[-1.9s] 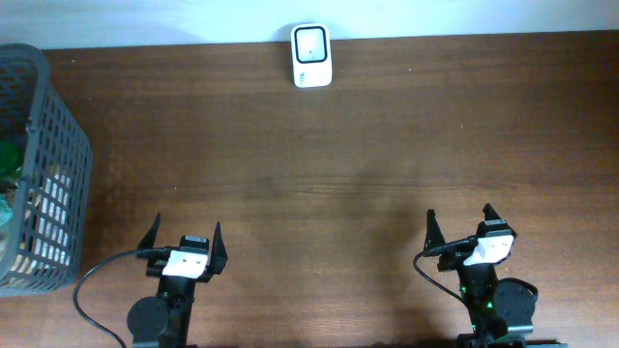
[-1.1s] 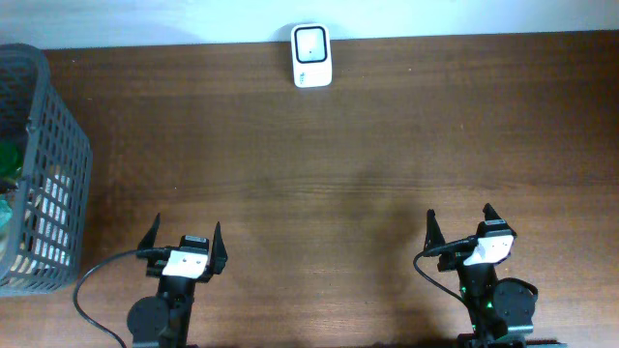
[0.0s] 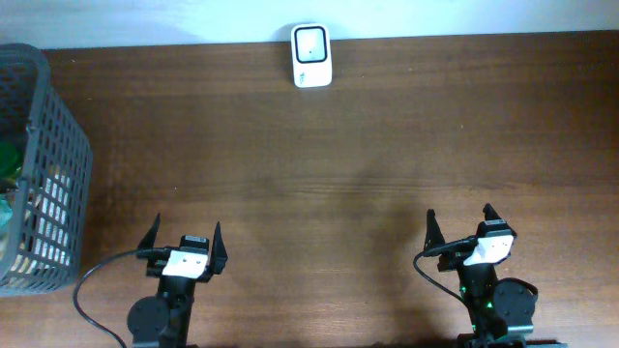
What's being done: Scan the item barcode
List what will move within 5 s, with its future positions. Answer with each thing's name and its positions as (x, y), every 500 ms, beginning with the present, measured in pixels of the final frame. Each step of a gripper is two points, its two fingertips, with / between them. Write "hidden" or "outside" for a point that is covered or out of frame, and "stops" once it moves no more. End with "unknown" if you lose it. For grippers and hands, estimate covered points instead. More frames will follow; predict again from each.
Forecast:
robot's left gripper: (160, 216)/(214, 224) (163, 216)/(217, 225) (170, 212)/(225, 224) (173, 184)/(230, 204) (181, 132)/(233, 149) (192, 115)/(239, 126) (36, 73)/(100, 49) outside outside outside/(10, 150) outside/(16, 138)

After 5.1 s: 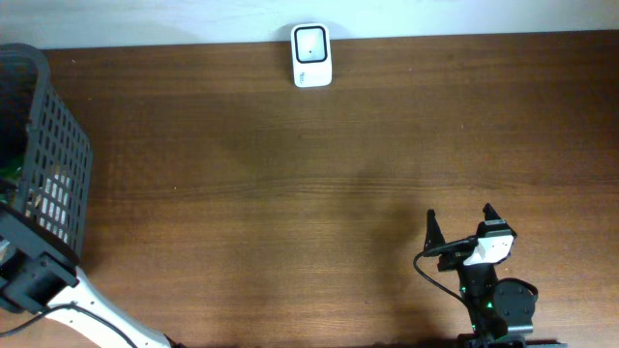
green-lidded jar: (8, 161) (8, 161) (8, 161) hidden (106, 65) (291, 116) (351, 139) (370, 150) (377, 154) stops
robot's left gripper: outside/(17, 137) outside/(21, 148) outside/(7, 137) outside (99, 49)/(136, 53) (296, 107)/(321, 127) (354, 116)/(375, 133) (371, 133)/(394, 148) (366, 130)/(401, 152) (282, 39)/(334, 57) outside/(20, 79)

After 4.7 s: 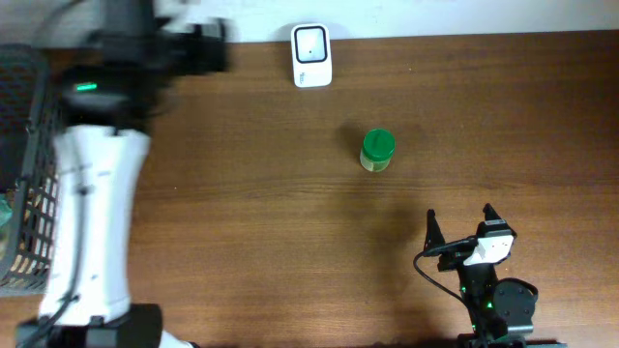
small orange packet: hidden hidden hidden hidden hidden hidden hidden (266, 130) (321, 168) (334, 175) (335, 176)
robot's left gripper: (156, 38)/(215, 34) outside outside outside outside outside (33, 50)/(33, 50) (273, 127)/(273, 127) (329, 170)/(330, 170) (310, 170)/(352, 169) (261, 108)/(309, 110)

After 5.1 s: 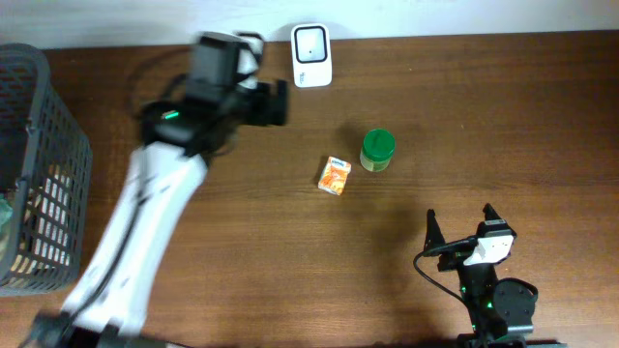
teal wipes pack: (3, 210) hidden hidden (3, 210) (3, 210) (3, 208) (2, 204) (1, 200) (0, 191) hidden (186, 63)
robot's left gripper: (229, 87)/(282, 92) outside/(41, 82) outside outside outside outside outside outside outside outside (95, 72)/(98, 72)

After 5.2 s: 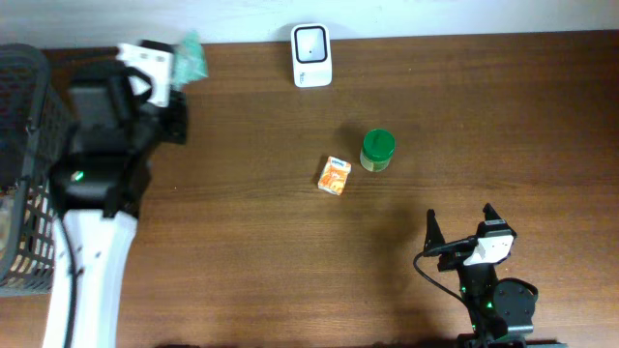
teal wipes pack: (186, 63) (232, 99) (278, 135) (297, 156) (305, 169) stops
robot's left gripper: (172, 92)/(175, 93) (241, 132)/(243, 132) (274, 154)/(276, 155) (287, 165)/(289, 166) (282, 145)/(320, 160) (142, 49)/(200, 50) outside outside outside/(26, 204) outside/(40, 213) outside/(35, 224)

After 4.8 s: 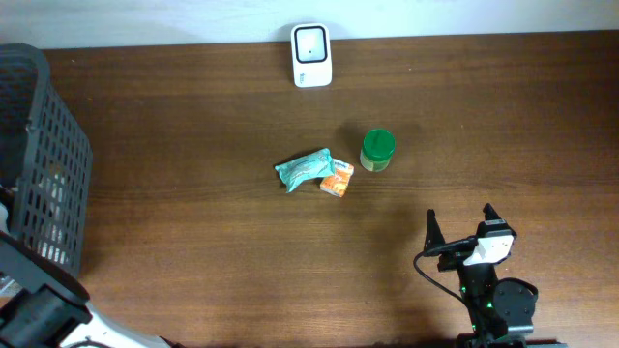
beige and brown food pouch: (27, 222) hidden hidden hidden hidden hidden (211, 132) (232, 162) (236, 166) (239, 170) (243, 174)
robot's left gripper: outside/(33, 220) outside/(29, 222) outside/(5, 232) outside outside outside (201, 109)/(201, 109) (229, 154)/(229, 154) (225, 157)/(264, 161) (220, 94)/(271, 93) outside/(45, 62)

